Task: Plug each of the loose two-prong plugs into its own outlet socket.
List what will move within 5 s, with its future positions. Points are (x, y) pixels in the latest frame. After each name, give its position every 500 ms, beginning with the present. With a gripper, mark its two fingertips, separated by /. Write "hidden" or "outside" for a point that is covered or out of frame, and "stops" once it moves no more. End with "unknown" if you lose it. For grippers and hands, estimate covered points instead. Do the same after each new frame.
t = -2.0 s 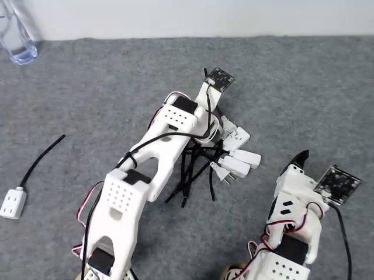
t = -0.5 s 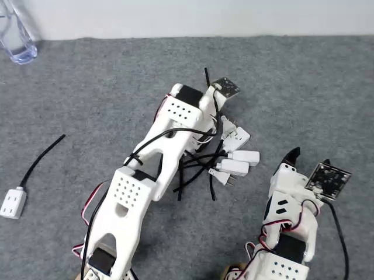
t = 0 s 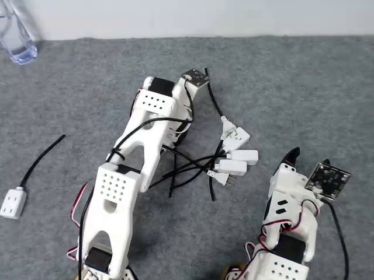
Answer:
white outlet socket with black cord: hidden hidden hidden hidden hidden (146, 162) (144, 161) (141, 161) (139, 161) hidden (39, 163)
left gripper: (167, 140)/(179, 145) (160, 144)/(172, 149) (156, 143)/(169, 148) (154, 141)/(167, 146) (154, 142)/(172, 147) (154, 143)/(176, 149) (152, 143)/(175, 149) (149, 142)/(168, 148) (141, 138)/(158, 143) (125, 129)/(141, 133) (49, 142)/(63, 143)
right gripper: (299, 147)/(328, 159) (299, 147)/(328, 159) (297, 147)/(327, 158) (294, 146)/(325, 157) (294, 146)/(324, 157) (294, 146)/(324, 156) (294, 146)/(324, 156) (294, 146)/(324, 156) (292, 146)/(322, 156) (289, 147)/(319, 156) (284, 146)/(314, 154)

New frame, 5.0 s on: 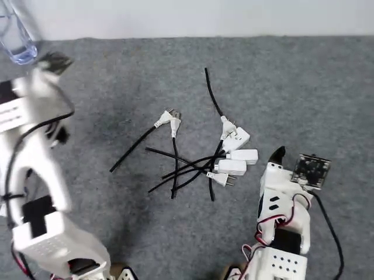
white outlet socket with black cord: (39, 163) (30, 187) (35, 200) (39, 203) stops
white outlet socket with black cord: (217, 160) (217, 160) (217, 160) (217, 160) (217, 160) (217, 160) (217, 160) (217, 160) (216, 160) (216, 160) (207, 152)
left gripper: (49, 142)/(63, 143) (28, 173)/(41, 169) (36, 179)/(57, 174) (57, 175)/(79, 174) (98, 163)/(126, 168) (89, 165)/(115, 164) (89, 163)/(116, 162) (88, 163)/(115, 161) stops
right gripper: (284, 146)/(314, 154) (281, 146)/(311, 153) (281, 146)/(311, 153) (282, 146)/(312, 153) (285, 147)/(314, 155) (252, 163)/(288, 153) (241, 160)/(259, 141) (239, 166)/(253, 144) (237, 171)/(247, 146) (235, 177)/(241, 149) (231, 178)/(235, 154)

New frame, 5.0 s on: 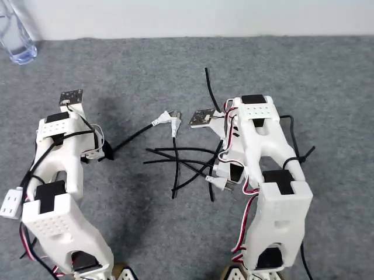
white outlet socket with black cord: (207, 152) (199, 139) (146, 140) (106, 150) (77, 158) (46, 165) (49, 163) (58, 159) stops
white outlet socket with black cord: (200, 166) (190, 155) (138, 158) (103, 169) (76, 175) (45, 181) (43, 185) (48, 189) stops
left gripper: (87, 163)/(113, 160) (87, 163)/(113, 160) (32, 185)/(56, 177) (16, 228)/(39, 218) (24, 250)/(47, 239) (16, 260)/(37, 248) (13, 262)/(34, 250) stops
right gripper: (231, 178)/(235, 154) (231, 168)/(235, 142) (175, 179)/(181, 152) (140, 185)/(146, 158) (111, 183)/(117, 158) (80, 191)/(86, 162) (106, 166)/(115, 141) (157, 140)/(169, 119) (237, 148)/(250, 126) (241, 152)/(252, 129) (225, 156)/(237, 130)

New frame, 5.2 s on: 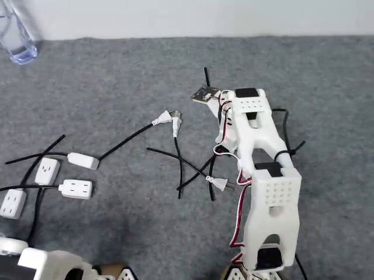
white outlet socket with black cord: (213, 155) (209, 153) (194, 143) (182, 135) stops
white two-prong plug with black cord: (192, 168) (192, 168) (197, 165) (201, 162) (200, 162) (200, 162) (201, 161) (214, 163) (222, 165) (222, 165) hidden
white two-prong plug with black cord: (178, 153) (178, 154) (171, 153) (165, 152) stops
white two-prong plug with black cord: (218, 105) (216, 105) (212, 107) (209, 108) stops
white two-prong plug with black cord: (219, 159) (216, 157) (217, 158) (218, 159) (218, 158) (219, 158) (223, 159) (230, 158) (234, 157) (233, 157) (245, 149)
right gripper: (223, 153)/(236, 130) (223, 152)/(232, 128) (225, 146)/(234, 124) (225, 142)/(235, 121) (221, 144)/(231, 123) (217, 147)/(227, 126) (226, 145)/(235, 128) (237, 142)/(245, 127) (240, 140)/(248, 124) (229, 141)/(238, 126) (233, 144)/(241, 133)

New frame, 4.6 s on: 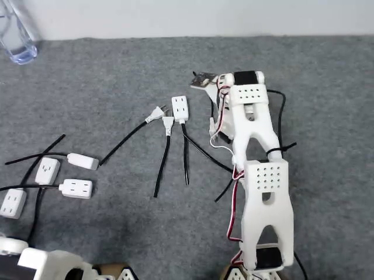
white two-prong plug with black cord: (222, 165) hidden (273, 171) (283, 175) (283, 174) (283, 174) (283, 174) (283, 174) (283, 174) (284, 174) (289, 170)
white two-prong plug with black cord: (233, 157) (248, 147) (285, 162) (338, 182) (356, 191) (355, 191) (354, 191) stops
right gripper: (227, 142)/(236, 126) (235, 144)/(243, 134) (263, 135)/(271, 128) (313, 149)/(322, 143) (335, 154)/(346, 148) (334, 154)/(349, 146) (328, 165)/(340, 153) (321, 176)/(332, 159) (314, 181)/(324, 162) (308, 181)/(316, 166) (311, 179)/(317, 169)

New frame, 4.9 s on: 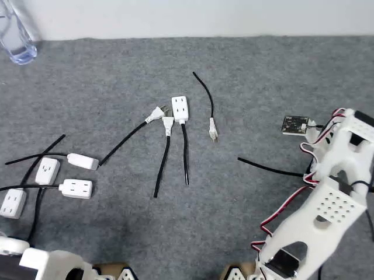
white two-prong plug with black cord: (286, 171) (304, 165) (321, 159) (335, 153) stops
white two-prong plug with black cord: (209, 108) (209, 108) (209, 108) (209, 108) (209, 108) (209, 108) (209, 108) (213, 107) (217, 106) stops
right gripper: (309, 180)/(314, 170) (320, 178)/(328, 167) (331, 175)/(341, 165) (331, 167)/(345, 154) (251, 126)/(267, 115) (204, 127)/(221, 118) (200, 129)/(219, 119) (210, 127)/(223, 119) (218, 127)/(227, 119) (221, 126)/(229, 119) (223, 125)/(232, 119)

